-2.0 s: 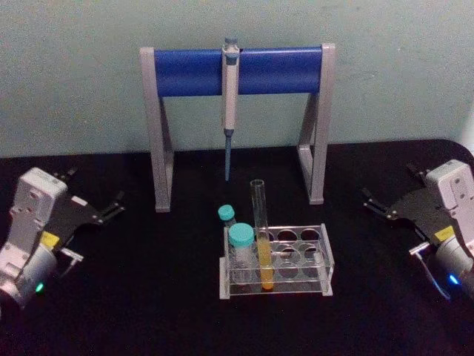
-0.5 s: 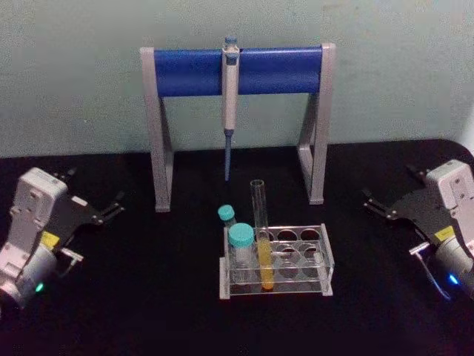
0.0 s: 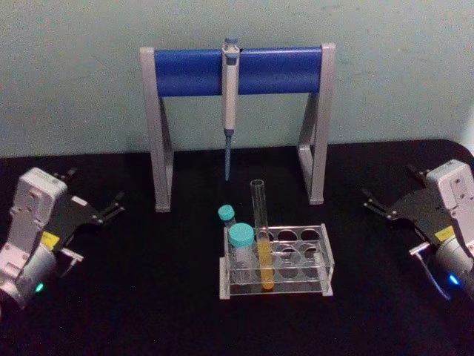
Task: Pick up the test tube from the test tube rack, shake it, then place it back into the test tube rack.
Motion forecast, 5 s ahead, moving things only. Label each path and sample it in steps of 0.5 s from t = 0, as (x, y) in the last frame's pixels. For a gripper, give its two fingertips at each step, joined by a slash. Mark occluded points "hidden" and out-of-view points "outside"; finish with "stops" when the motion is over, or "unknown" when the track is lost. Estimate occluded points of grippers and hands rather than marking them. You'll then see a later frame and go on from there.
robot's right gripper: (368, 190)/(410, 167) (353, 210)/(394, 185) (304, 233)/(342, 206) (264, 229)/(298, 200) (244, 214)/(278, 187) (239, 216)/(272, 188) (240, 215)/(271, 188) (247, 208)/(265, 193) (253, 204)/(261, 197) (254, 202)/(262, 194) (257, 206)/(265, 198)

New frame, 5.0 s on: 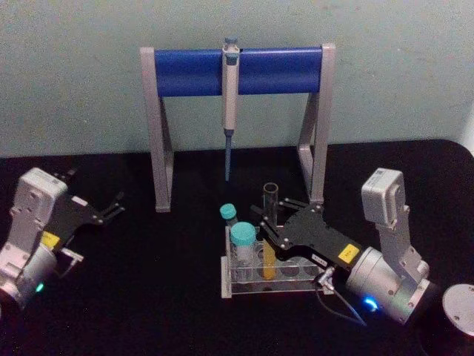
glass test tube with orange liquid: (270, 231) (273, 210) (280, 178) (291, 169) (307, 178) (287, 185) (292, 171) (311, 174) (302, 170) (293, 166) (291, 165)
robot's right gripper: (257, 206)/(265, 198) (261, 186)/(269, 177) (269, 148)/(278, 140) (279, 140)/(289, 133) (300, 158)/(310, 151) (272, 156)/(281, 149) (281, 142)/(291, 135) (304, 154)/(314, 147) (282, 170)/(290, 163) (275, 141)/(285, 134) (282, 137)/(292, 130)

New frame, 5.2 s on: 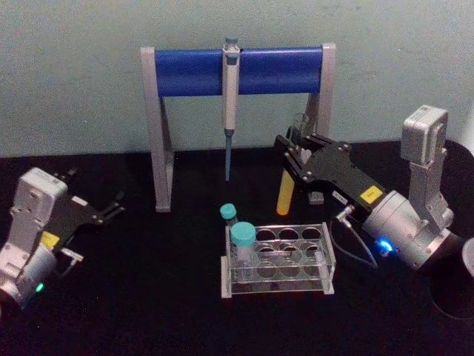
glass test tube with orange liquid: (292, 165) (302, 164) (304, 191) (281, 177) (291, 160) (294, 160) (294, 169) (290, 188) (281, 205) (277, 212) (273, 220)
robot's right gripper: (282, 137)/(292, 130) (291, 137)/(301, 130) (289, 165)/(298, 157) (267, 145)/(277, 137) (282, 132)/(292, 126) (284, 133)/(294, 126) (286, 136)/(296, 129) (282, 162)/(290, 154) (272, 178)/(280, 169) (266, 184)/(274, 176) (261, 193)/(269, 185)

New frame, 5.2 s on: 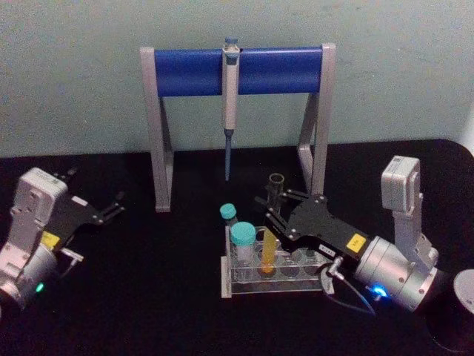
glass test tube with orange liquid: (272, 223) (271, 228) (270, 232) (270, 234) (270, 234) (266, 234) stops
robot's right gripper: (259, 198)/(267, 190) (259, 203)/(266, 195) (259, 207)/(266, 200) (258, 210)/(266, 202) (258, 210)/(265, 203) (251, 216)/(270, 197) (245, 222)/(276, 192) (246, 216)/(277, 186) (282, 161)/(321, 134) (344, 161)/(390, 146) (348, 203)/(391, 191)

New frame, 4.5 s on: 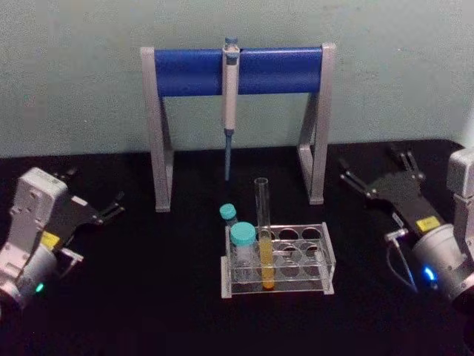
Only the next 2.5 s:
robot's right gripper: (344, 161)/(390, 146) (348, 203)/(391, 191) (341, 219)/(383, 207) (338, 223)/(379, 211) stops

